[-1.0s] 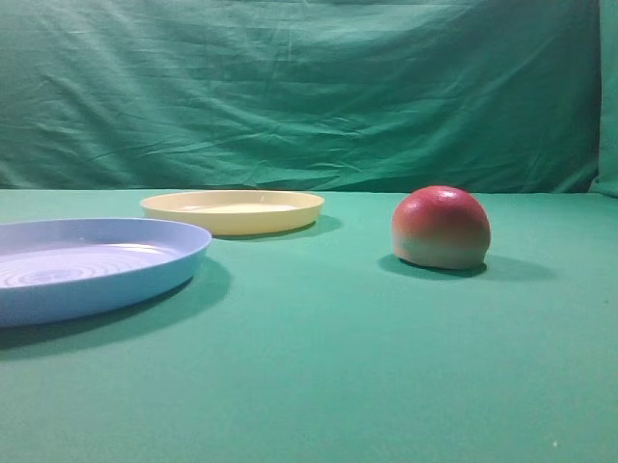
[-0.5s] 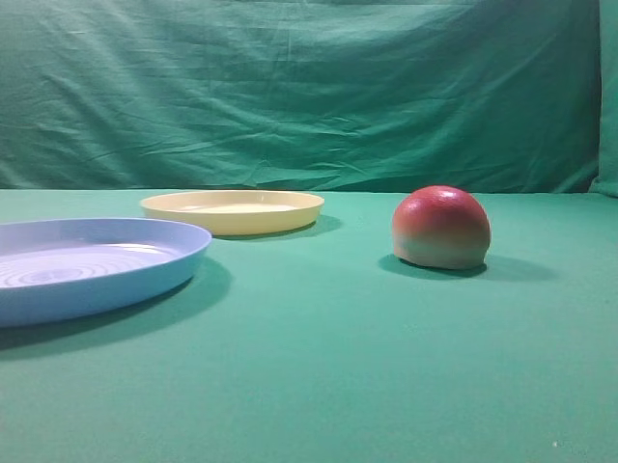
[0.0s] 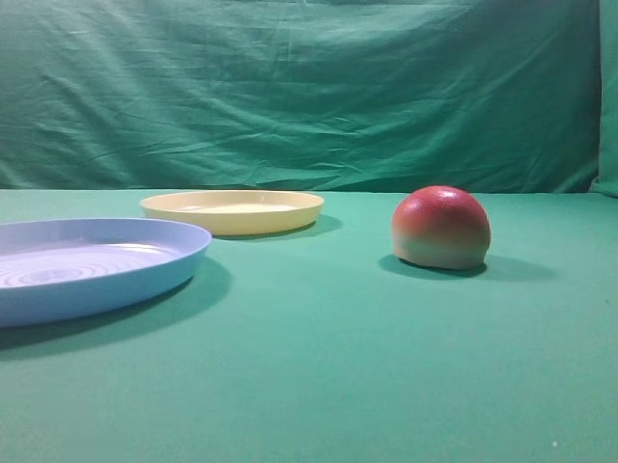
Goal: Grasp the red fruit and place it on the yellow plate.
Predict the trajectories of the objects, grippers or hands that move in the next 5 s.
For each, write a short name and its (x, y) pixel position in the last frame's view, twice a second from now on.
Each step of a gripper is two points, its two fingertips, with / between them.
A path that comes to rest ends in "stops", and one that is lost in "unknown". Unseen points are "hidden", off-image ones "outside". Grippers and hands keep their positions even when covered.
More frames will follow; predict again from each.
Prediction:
red fruit: (441, 228) (441, 228) (441, 228) (441, 228) (441, 228) (441, 228) (446, 228) (448, 225) (401, 148) (264, 89) (222, 117)
black robot gripper: outside outside outside outside outside outside outside (408, 236)/(487, 217) (376, 172)/(435, 151) (243, 110)/(292, 96) outside

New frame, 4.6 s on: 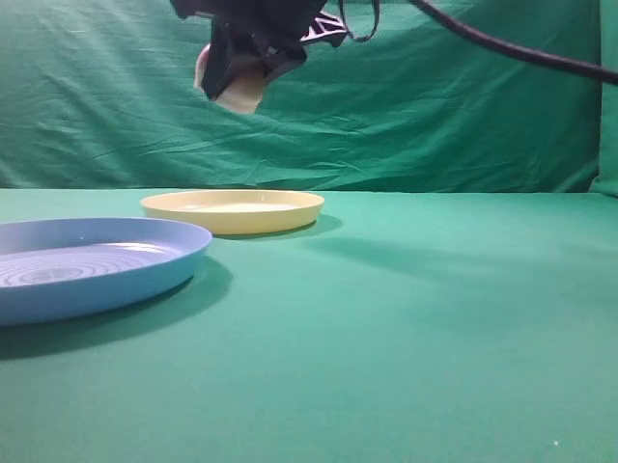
red fruit: (231, 78) (220, 126) (209, 175) (205, 194) stops

